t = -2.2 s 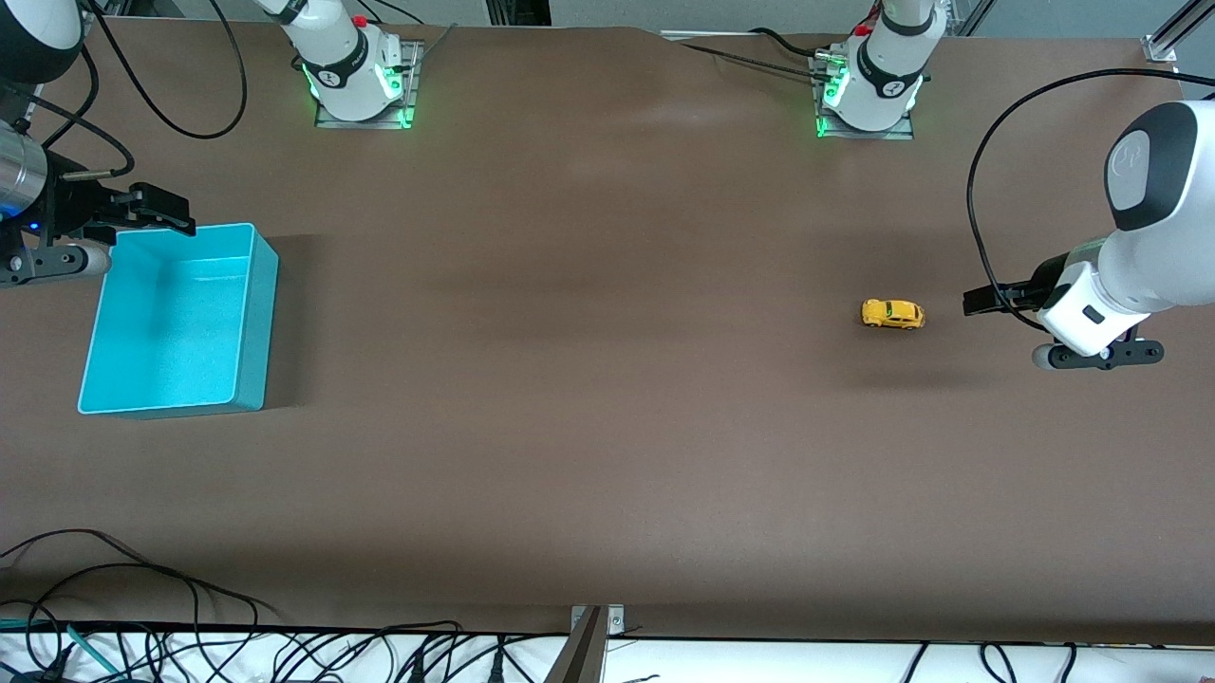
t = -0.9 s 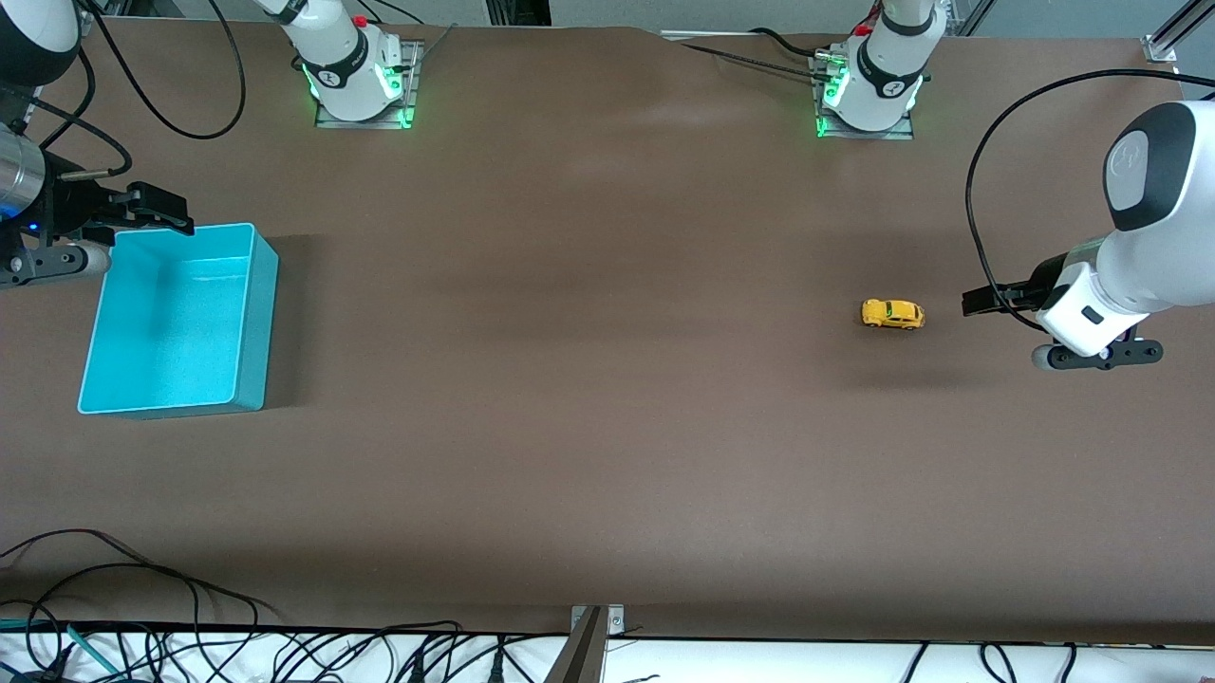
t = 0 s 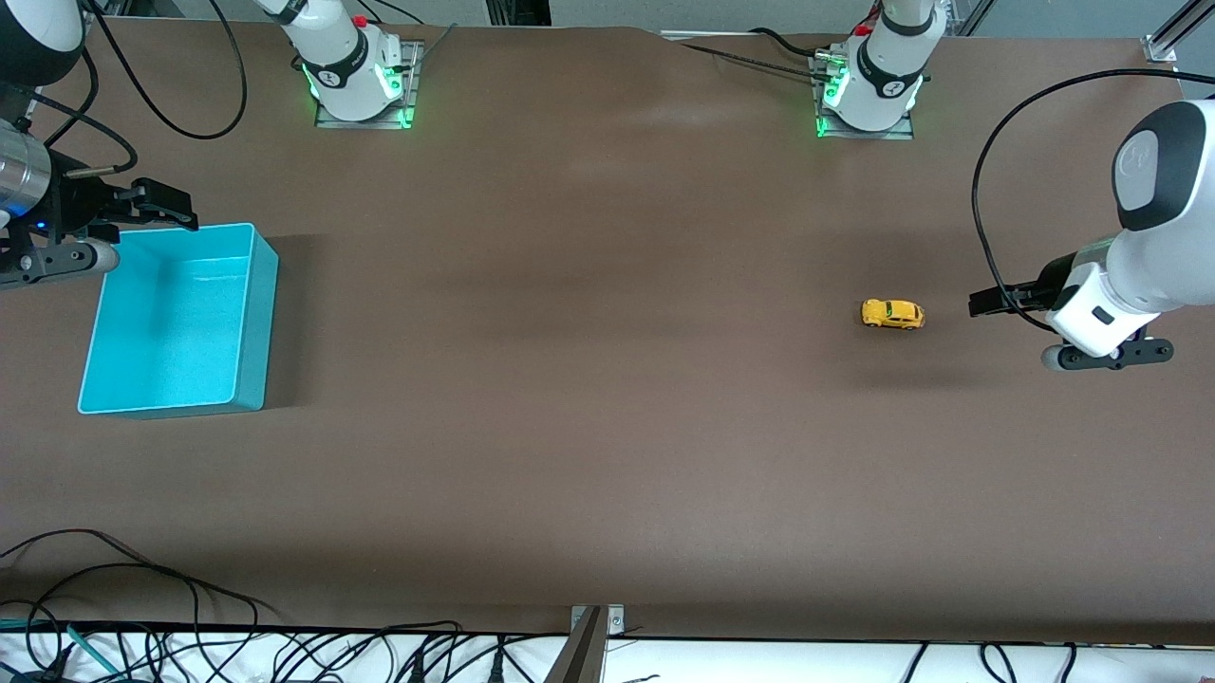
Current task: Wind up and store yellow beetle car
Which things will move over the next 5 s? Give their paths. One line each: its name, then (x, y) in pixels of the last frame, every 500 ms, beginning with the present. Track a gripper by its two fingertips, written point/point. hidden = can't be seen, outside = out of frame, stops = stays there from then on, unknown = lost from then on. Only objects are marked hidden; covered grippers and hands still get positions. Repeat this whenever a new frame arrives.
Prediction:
robot's left gripper: (974, 308)/(1037, 302) (977, 305)/(1039, 299) (978, 303)/(1040, 296) (967, 306)/(1026, 294) (956, 318)/(1008, 291) (939, 344)/(963, 296) (912, 348)/(922, 300) (910, 340)/(915, 293) (906, 337)/(910, 293) (902, 335)/(905, 295) (896, 328)/(898, 304)

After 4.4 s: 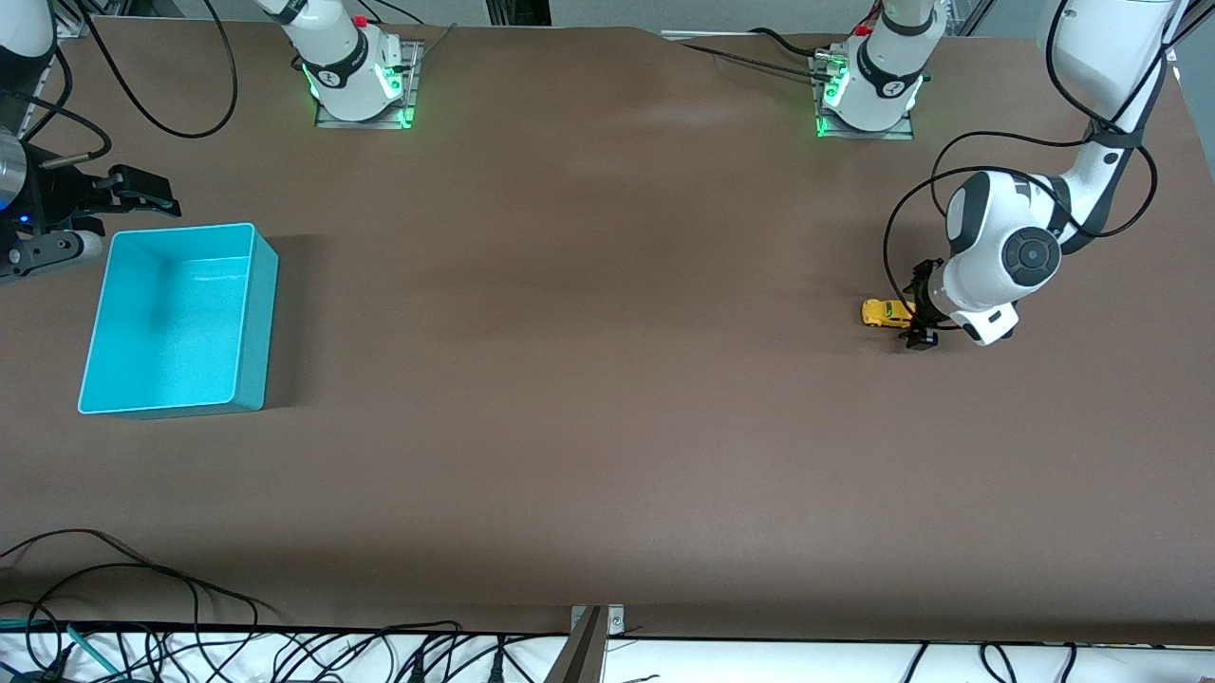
yellow beetle toy car: (892, 315) (890, 316) (867, 317) (818, 317) (816, 322) (838, 330) (856, 336) (863, 337) (870, 337) (874, 338) (881, 338)
robot's left gripper: (903, 336)/(906, 294) (896, 330)/(899, 301) (885, 334)/(888, 312) (817, 330)/(820, 308) (806, 338)/(806, 316) (838, 343)/(838, 321) (875, 347)/(876, 325) (875, 347)/(876, 325) (875, 347)/(876, 325) (879, 347)/(880, 325) (900, 350)/(902, 328)

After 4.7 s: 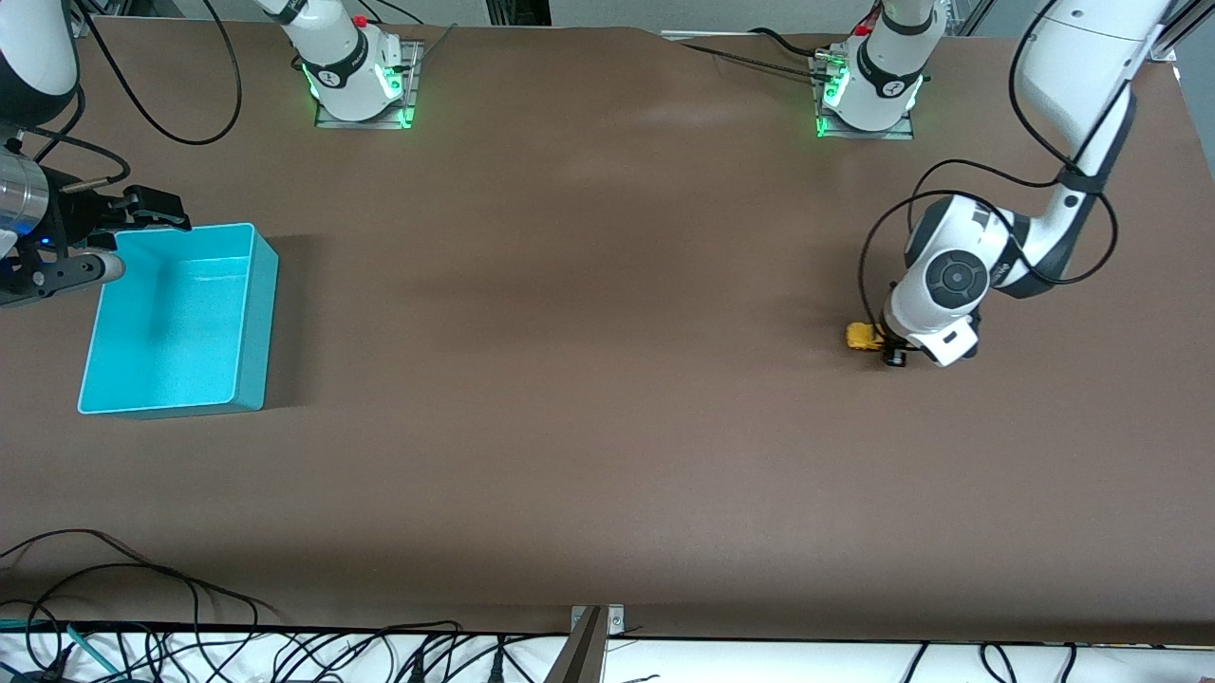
yellow beetle toy car: (875, 338) (885, 339) (895, 340) (905, 341) (915, 343) (919, 343) (915, 342) (826, 335) (653, 322) (535, 312) (421, 302)
robot's left gripper: (885, 348)/(887, 326) (900, 350)/(902, 328) (900, 350)/(902, 328) (910, 351)/(911, 329) (926, 353)/(927, 331) (928, 353)/(929, 331) (925, 358)/(927, 328) (937, 381)/(937, 334) (946, 398)/(947, 349) (956, 394)/(973, 346) (968, 381)/(1008, 345)

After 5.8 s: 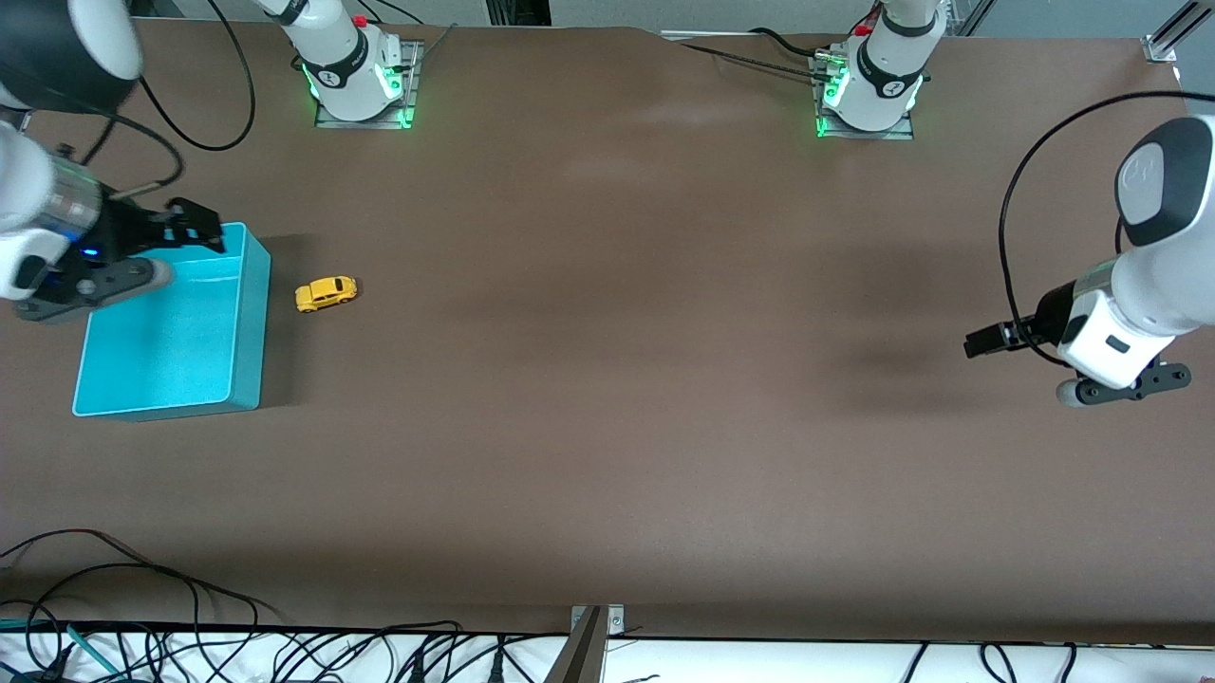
yellow beetle toy car: (326, 294) (326, 294) (326, 294) (326, 294) (326, 294) (326, 294) (326, 294) (325, 295) (304, 287) (275, 272) (236, 272)
robot's right gripper: (153, 274)/(223, 249) (245, 272)/(299, 234) (257, 305)/(281, 253) (297, 311)/(309, 261) (307, 310)/(313, 266) (317, 311)/(322, 267) (331, 314)/(334, 271) (334, 308)/(336, 285) (308, 302)/(309, 278) (282, 280)/(284, 253) (240, 286)/(240, 259)

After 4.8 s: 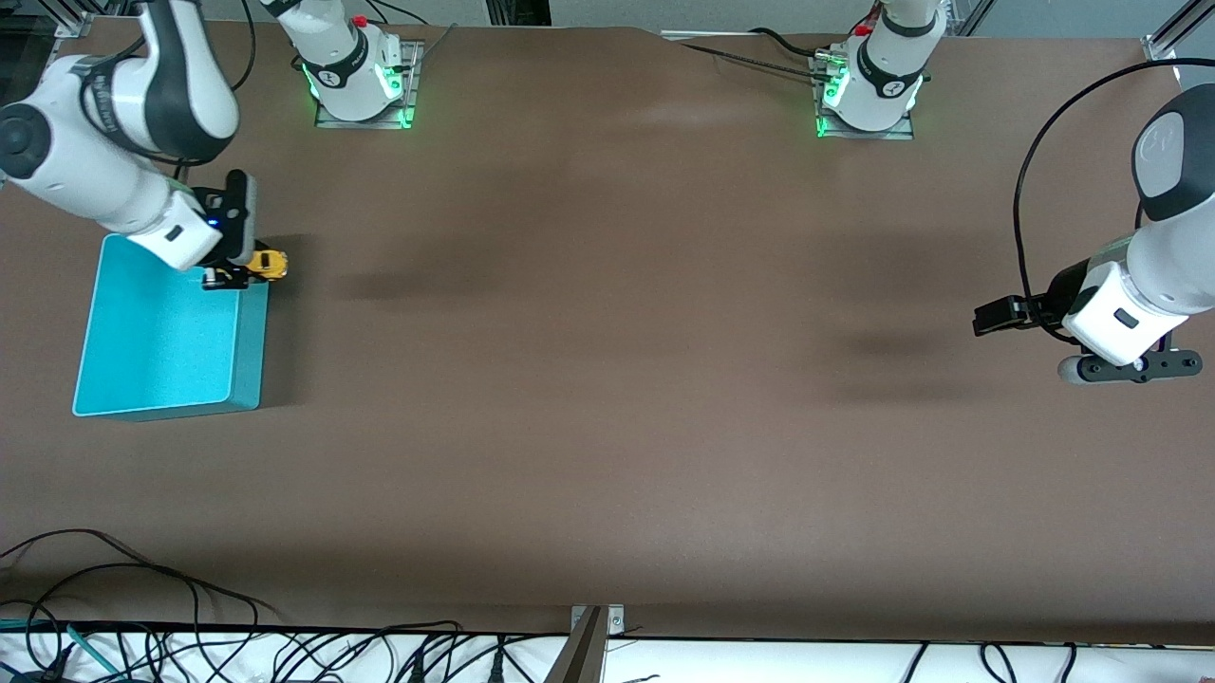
yellow beetle toy car: (258, 266) (195, 285) (177, 287) (187, 295) (196, 303) stops
robot's right gripper: (260, 281)/(261, 254) (204, 300)/(203, 274) (189, 301)/(187, 276) (207, 310)/(205, 286) (193, 320)/(190, 273) (173, 321)/(178, 268) (168, 290)/(203, 236) (184, 253)/(241, 213) (207, 233)/(273, 206) (194, 244)/(265, 220) (194, 246)/(266, 225)

